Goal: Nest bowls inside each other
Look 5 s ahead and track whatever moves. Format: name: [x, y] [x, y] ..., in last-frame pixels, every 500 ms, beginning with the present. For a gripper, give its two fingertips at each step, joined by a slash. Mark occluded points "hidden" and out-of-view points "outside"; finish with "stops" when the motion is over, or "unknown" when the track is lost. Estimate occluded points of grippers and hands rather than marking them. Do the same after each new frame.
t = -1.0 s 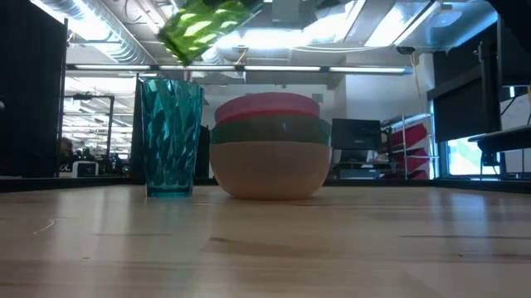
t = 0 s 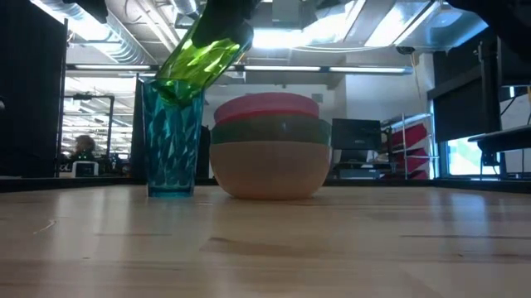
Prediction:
green translucent cup: [202, 60] [201, 62] [200, 66] [197, 72] [159, 112] stops
teal translucent cup: [172, 137] [172, 137] [172, 136] [172, 136] [158, 137] stops
robot's left gripper: [105, 24]/[106, 18] [105, 24]/[106, 18] [105, 24]/[106, 18] [105, 24]/[106, 18] [105, 24]/[106, 18] [144, 9]/[144, 7] [115, 12]/[115, 12] outside [157, 16]/[157, 16] [156, 28]/[156, 28] outside
robot's right gripper: [195, 45]/[195, 45] [196, 50]/[197, 53] [193, 46]/[196, 53] [189, 35]/[193, 46] [191, 27]/[195, 38] [289, 37]/[289, 38] outside outside outside outside [409, 24]/[409, 24]

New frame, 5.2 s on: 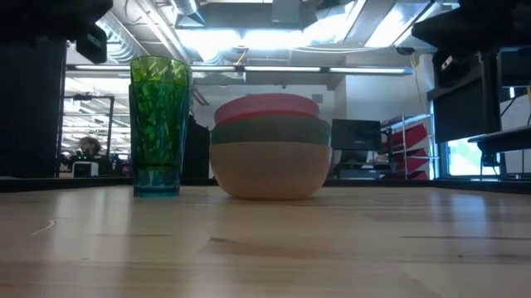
robot's left gripper: [119, 3]/[119, 3] [119, 21]/[119, 21] [122, 60]/[122, 60] [131, 69]/[131, 69] stops
robot's right gripper: [410, 25]/[410, 25] [416, 27]/[416, 27] [420, 26]/[419, 26] [423, 22]/[423, 22] [404, 34]/[404, 34] [412, 13]/[412, 13] [418, 27]/[418, 27] [415, 70]/[415, 70] stops

